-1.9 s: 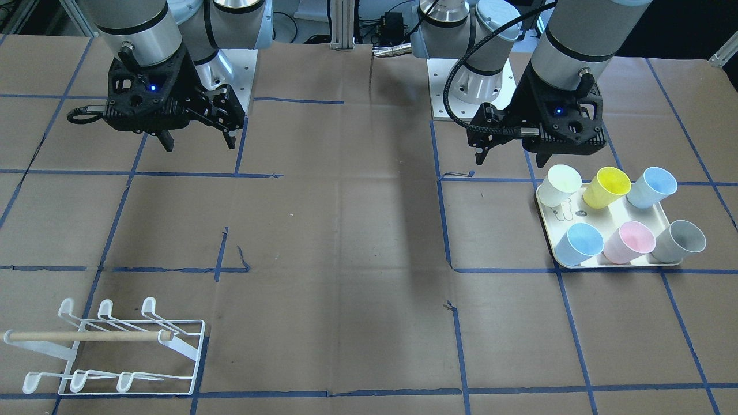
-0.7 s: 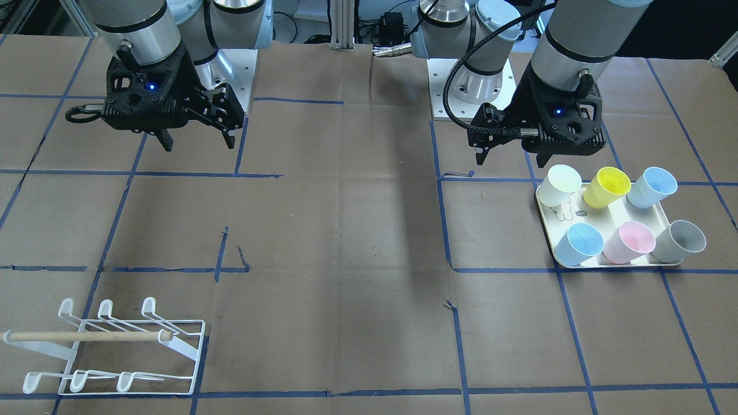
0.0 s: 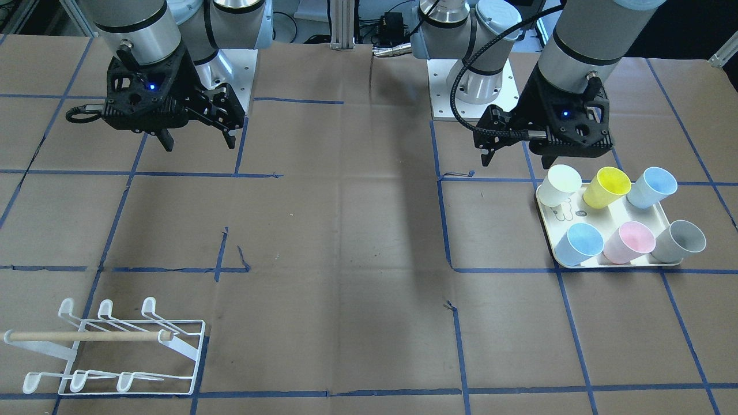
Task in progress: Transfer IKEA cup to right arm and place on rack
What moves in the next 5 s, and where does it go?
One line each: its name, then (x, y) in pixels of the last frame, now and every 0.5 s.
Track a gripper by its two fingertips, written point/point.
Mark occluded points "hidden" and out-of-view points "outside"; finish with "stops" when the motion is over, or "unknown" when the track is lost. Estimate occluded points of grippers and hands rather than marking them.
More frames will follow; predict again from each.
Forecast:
light blue cup: (579, 243) (579, 243) (579, 243) (579, 243) (579, 243) (579, 243) (579, 243) (579, 243) (579, 243) (595, 232) (613, 218)
robot's left gripper: (543, 165)/(488, 163) (598, 172)/(546, 170) (645, 174)/(597, 173) (633, 195)/(588, 195) (614, 220)/(572, 220) (603, 235)/(563, 235) (590, 239)/(552, 239) (586, 238)/(549, 238) (576, 240)/(556, 240) (570, 239)/(569, 239) (588, 218)/(587, 218)
robot's right gripper: (231, 144)/(175, 147) (231, 145)/(175, 147) (232, 147)/(176, 149) (222, 189)/(161, 190) (200, 219)/(145, 217) (187, 218)/(152, 213) (195, 218)/(165, 212) (235, 200)/(217, 209) (263, 188)/(252, 205) (265, 178)/(265, 197) (265, 152)/(274, 179)

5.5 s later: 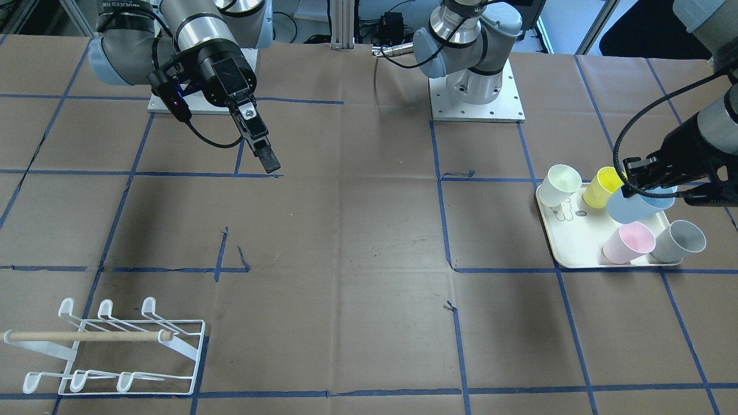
light blue cup: (632, 204) (605, 234) (578, 264) (522, 266) (466, 244) (414, 219) (362, 194) (356, 191) stops
robot's left gripper: (625, 193)/(624, 193) (620, 218)/(619, 218) (575, 249)/(573, 248) (518, 234)/(517, 233) (444, 236)/(443, 235) (372, 199)/(371, 197) (356, 170)/(355, 169) stops
robot's right gripper: (261, 138)/(274, 169) (255, 135)/(272, 166) (237, 141)/(257, 170) (237, 138)/(256, 167) (254, 142)/(269, 167) (276, 151)/(287, 167) (281, 163)/(291, 172) (285, 168)/(294, 176) (307, 172)/(311, 175) (313, 177)/(316, 177) (332, 184)/(331, 182)

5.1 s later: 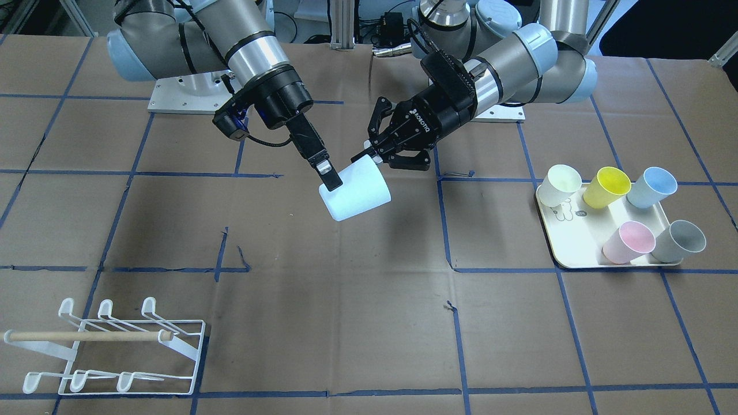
light blue cup: (355, 190) (355, 190) (355, 190) (355, 190) (352, 191) (340, 199) (328, 208) (295, 230) (218, 282) (143, 325) (102, 351)
robot's left gripper: (354, 166)/(353, 165) (354, 166)/(353, 165) (354, 166)/(353, 164) (354, 166)/(353, 165) (355, 168)/(352, 163) (367, 179)/(346, 148) (388, 188)/(355, 141) (449, 210)/(407, 166) (523, 259)/(470, 227) (547, 259)/(487, 247) (543, 185)/(487, 181)
robot's right gripper: (335, 186)/(334, 184) (342, 196)/(340, 192) (347, 200)/(344, 196) (349, 201)/(347, 197) (351, 202)/(349, 199) (351, 202)/(349, 199) (349, 204)/(347, 202) (291, 238)/(289, 236) (215, 295)/(204, 292) (138, 337)/(111, 331) (101, 368)/(59, 365)

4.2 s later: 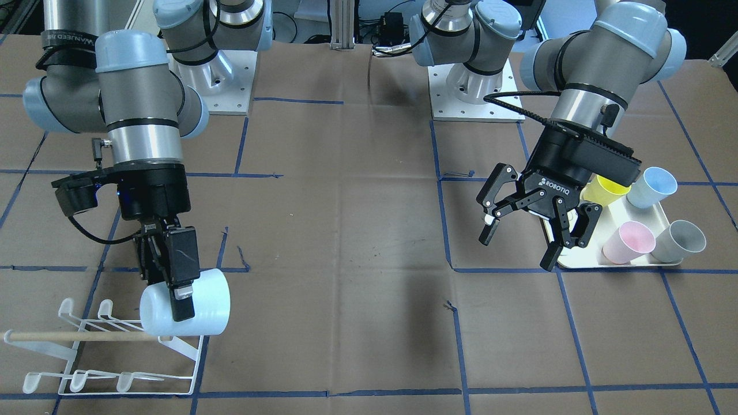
light blue cup: (184, 304) (112, 340) (103, 357) (107, 370) (110, 383) (118, 384) (126, 384) (134, 384) stops
robot's left gripper: (540, 268)/(484, 245) (547, 233)/(487, 226) (541, 161)/(486, 157) (538, 149)/(483, 145) (539, 141)/(487, 141) (580, 139)/(534, 143) (605, 122)/(565, 126) (601, 129)/(562, 132) (585, 150)/(548, 151) (573, 169)/(537, 168) (570, 180)/(534, 179)
robot's right gripper: (184, 317)/(167, 312) (114, 350)/(79, 345) (96, 379)/(50, 377) (107, 392)/(60, 391) (123, 394)/(80, 393) (141, 384)/(83, 383) (127, 377)/(64, 376) (110, 320)/(40, 321) (152, 235)/(97, 246) (213, 209)/(187, 229) (220, 201)/(223, 220)

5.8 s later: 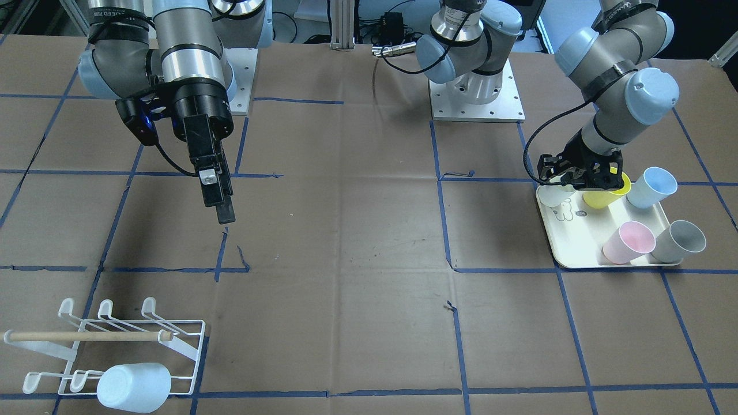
white cup: (559, 186) (581, 182) (602, 178) (612, 198) (616, 231) (575, 249) (507, 258) (450, 244) (400, 215) (380, 197) (365, 182)
robot's left gripper: (562, 182)/(540, 182) (554, 183)/(553, 183) (583, 177)/(582, 177) (633, 152)/(632, 152) (627, 203)/(626, 203) (575, 239)/(574, 238) (508, 232)/(507, 231) (433, 220)/(431, 219) (392, 188)/(391, 187) (380, 167)/(380, 166) (367, 158)/(366, 157)
robot's right gripper: (215, 206)/(228, 222) (216, 209)/(229, 224) (217, 210)/(229, 225) (217, 208)/(229, 223) (217, 211)/(229, 225) (218, 211)/(230, 225) (226, 206)/(237, 220) (259, 169)/(272, 185) (271, 159)/(288, 168) (295, 168)/(307, 174) (324, 175)/(326, 182)

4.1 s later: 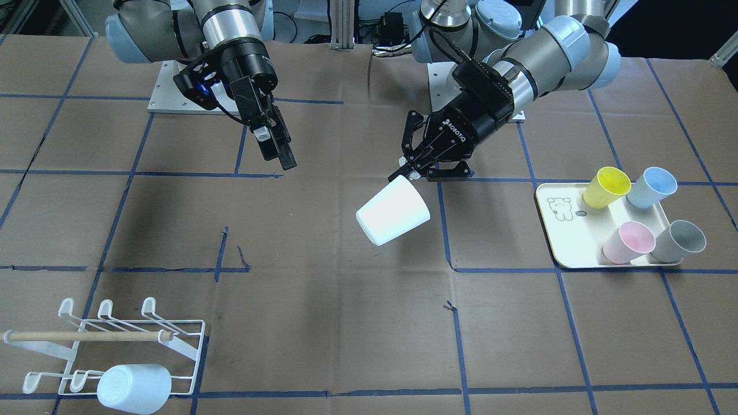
white cup: (393, 211) (377, 194) (365, 182) (365, 182) (364, 182) (364, 181) (364, 180) (364, 180) (365, 179) (365, 178) (339, 191)
robot's left gripper: (390, 184)/(390, 183) (378, 165)/(378, 164) (367, 157)/(366, 156) (366, 157)/(365, 156) (366, 157)/(365, 156) (366, 155)/(365, 154) (366, 155)/(365, 154) (366, 155)/(365, 153) (367, 155)/(365, 153) (375, 163)/(362, 145) (413, 182)/(377, 137)
robot's right gripper: (273, 160)/(290, 168) (302, 170)/(312, 175) (325, 175)/(326, 182) (330, 179)/(330, 187) (339, 186)/(337, 193) (348, 191)/(345, 197) (354, 191)/(350, 196) stops

